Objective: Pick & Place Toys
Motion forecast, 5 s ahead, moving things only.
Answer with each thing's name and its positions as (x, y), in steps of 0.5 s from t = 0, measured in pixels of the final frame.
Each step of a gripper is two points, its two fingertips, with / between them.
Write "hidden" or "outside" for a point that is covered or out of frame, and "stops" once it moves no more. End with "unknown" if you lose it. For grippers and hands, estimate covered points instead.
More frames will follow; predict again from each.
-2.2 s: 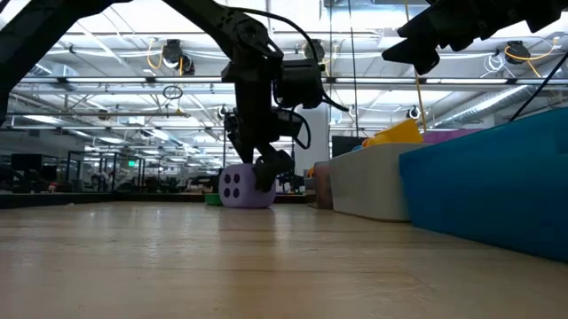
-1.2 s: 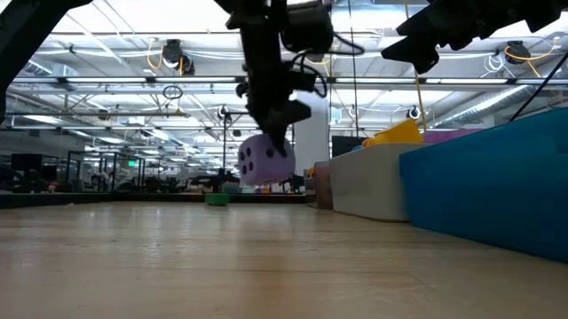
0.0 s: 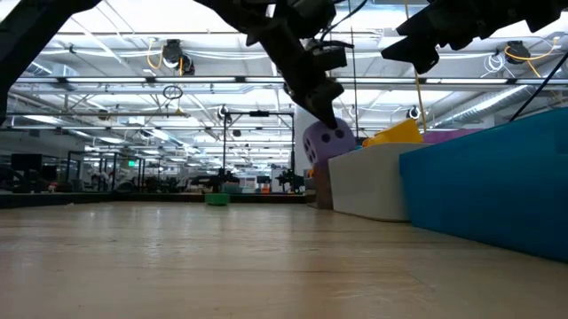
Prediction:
purple plush die: (329, 144) (331, 152) (335, 177) (335, 183) stops
green plastic toy: (217, 198) (217, 198) (217, 198) (217, 198) (217, 198) (217, 198) (217, 198) (230, 183) (252, 157) (274, 132) (299, 94)
robot's left gripper: (330, 122)/(335, 125) (334, 132)/(339, 135) (333, 128)/(341, 133) (308, 85)/(320, 82) (228, 131)/(245, 130) (211, 183)/(238, 178) (208, 202)/(235, 199) (212, 202)/(236, 200) (219, 200)/(229, 200) (248, 164)/(256, 161) (296, 87)/(300, 74)
robot's right gripper: (397, 32)/(387, 52) (397, 32)/(387, 52) (397, 32)/(387, 52) (398, 34)/(388, 54) (398, 34)/(389, 55) (394, 24)/(384, 45) (394, 25)/(385, 46) (394, 25)/(384, 46) (394, 25)/(384, 46) (391, 38)/(382, 58) (358, 50)/(350, 71)

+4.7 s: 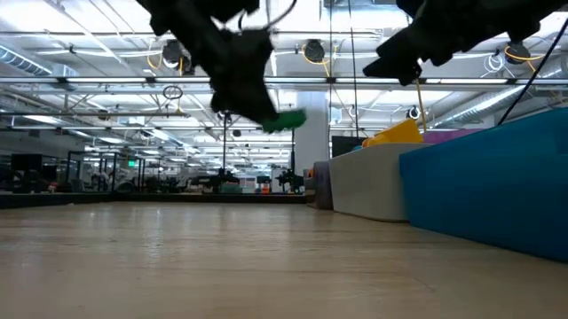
green plastic toy: (283, 121) (310, 76) (320, 59) (323, 57) (367, 80) (430, 121) hidden hidden hidden hidden hidden
yellow plastic toy: (396, 139) (396, 139) (396, 139) (396, 139) (396, 139) (396, 139) (408, 144) (418, 148) stops
robot's left gripper: (266, 132)/(273, 126) (305, 69)/(308, 53) (305, 72)/(309, 56) (307, 69)/(312, 51) (296, 52)/(304, 16) (280, 60)/(287, 24) (283, 65)/(291, 30) (283, 65)/(291, 30) outside outside (159, 53)/(145, 32)
robot's right gripper: (383, 52)/(374, 69) (344, 53)/(337, 77) (335, 44)/(324, 71) (331, 52)/(327, 62) (352, 51)/(347, 61) (430, 98)/(428, 105) (433, 115)/(428, 121) (402, 74)/(396, 91) (401, 56)/(394, 74) outside/(427, 7) outside/(440, 12)

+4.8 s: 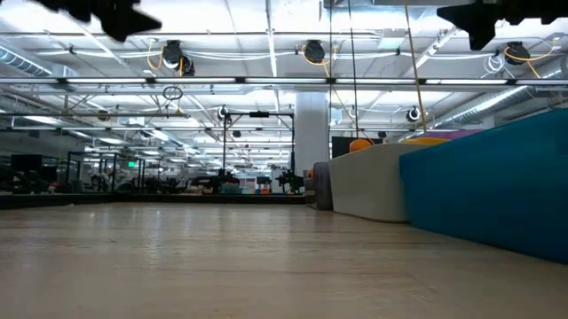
robot's left gripper: (164, 14)/outside (158, 80)/(146, 60) (160, 94)/(146, 74) (160, 95)/(146, 80) stops
robot's right gripper: outside/(439, 8) outside/(440, 19) (444, 8)/(432, 30) (439, 50)/(431, 67) (444, 61)/(437, 76) (446, 79)/(437, 92) (446, 84)/(436, 95) stops

